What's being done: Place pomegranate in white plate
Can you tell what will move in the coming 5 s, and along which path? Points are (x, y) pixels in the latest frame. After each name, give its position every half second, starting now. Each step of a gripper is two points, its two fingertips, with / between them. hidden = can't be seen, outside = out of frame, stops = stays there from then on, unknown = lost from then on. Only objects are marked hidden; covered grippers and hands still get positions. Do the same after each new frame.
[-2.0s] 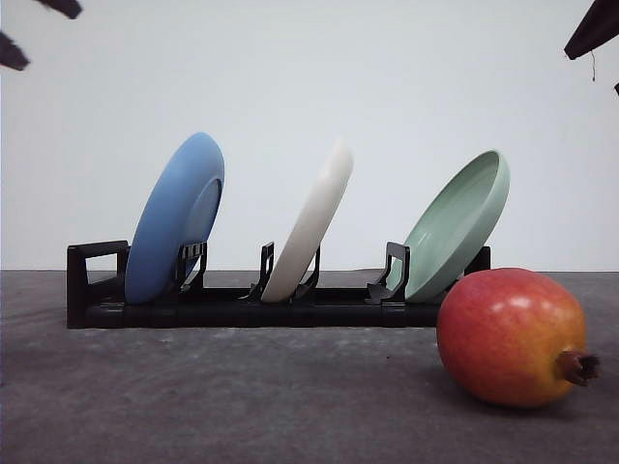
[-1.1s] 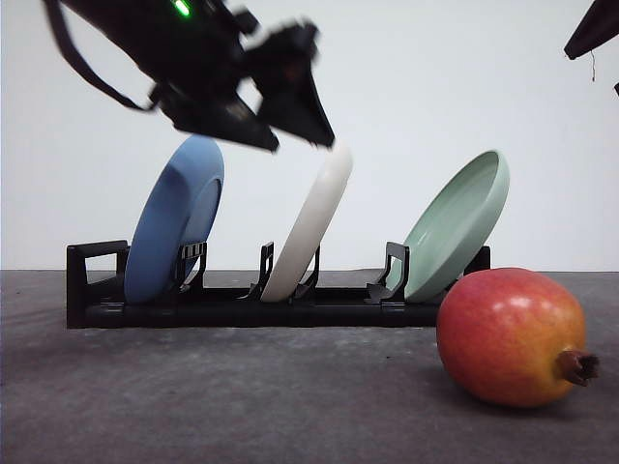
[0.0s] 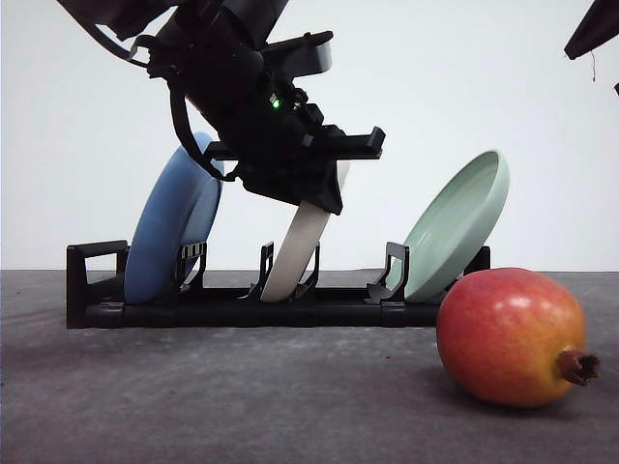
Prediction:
white plate: (307, 221) (292, 170) (275, 115) (229, 100) (179, 175) (200, 283) (198, 379) stops
robot's left gripper: (342, 214)/(345, 214) (336, 131)/(336, 131) (307, 32)/(308, 32) (249, 31)/(250, 31) (194, 181)/(194, 181) (191, 342)/(183, 366) (207, 306)/(197, 352) (134, 164)/(162, 150) (41, 74)/(77, 59) (9, 78)/(46, 63) (3, 79)/(42, 66)
robot's right gripper: (568, 48)/(605, 80) (568, 48)/(605, 80) (568, 48)/(605, 80) (568, 48)/(605, 80) (568, 48)/(605, 80) (566, 44)/(603, 76) (566, 44)/(603, 76) (566, 43)/(602, 75) (562, 40)/(604, 77) (554, 39)/(607, 87) (474, 181)/(565, 211)

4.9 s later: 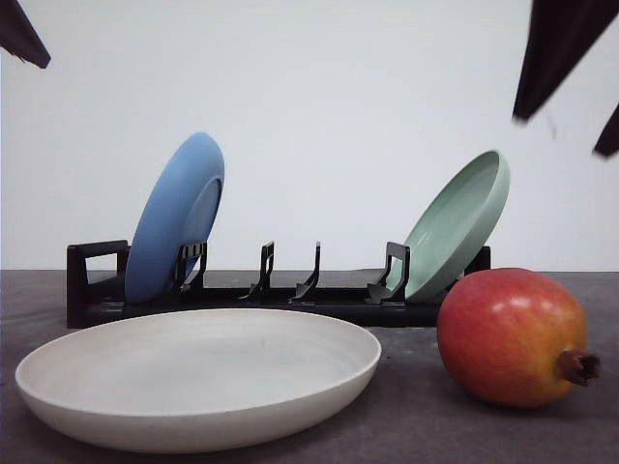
red pomegranate: (513, 337) (513, 337) (512, 337) (489, 310) (426, 294) (331, 312) (236, 329) (223, 332) stops
robot's left gripper: (3, 79)/(42, 66) outside/(39, 67) outside/(35, 69) outside/(33, 70) outside/(33, 70) outside/(33, 70) outside/(32, 70) outside/(32, 70) outside/(32, 70) outside/(31, 72) (4, 85)/(4, 85)
robot's right gripper: (512, 119)/(579, 151) (442, 233)/(534, 255) (451, 347)/(547, 352) (470, 366)/(544, 368) (334, 278)/(392, 285) (186, 320)/(253, 322) (146, 361)/(243, 356) (156, 179)/(239, 210) (377, 165)/(433, 202) (521, 161)/(582, 190) (551, 173)/(553, 174)

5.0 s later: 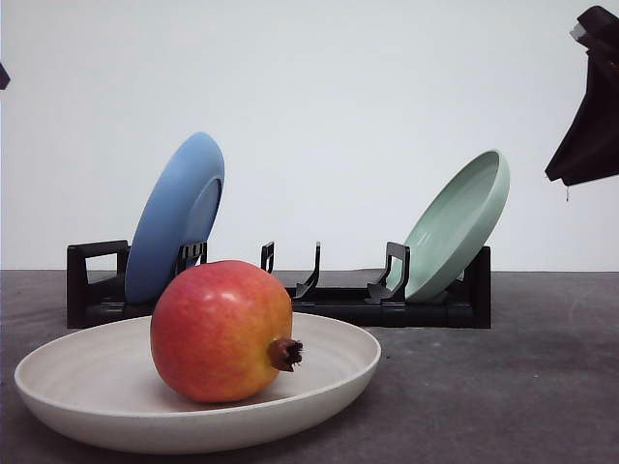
robot's left gripper: (4, 85)/(4, 85) (5, 81)/(5, 81) outside outside outside stops
robot's right gripper: (551, 173)/(553, 174) (547, 165)/(549, 166) (547, 165)/(549, 166) (547, 165)/(549, 166) (546, 163)/(548, 164) (546, 163)/(548, 164) (576, 155)/(578, 156) outside outside stops

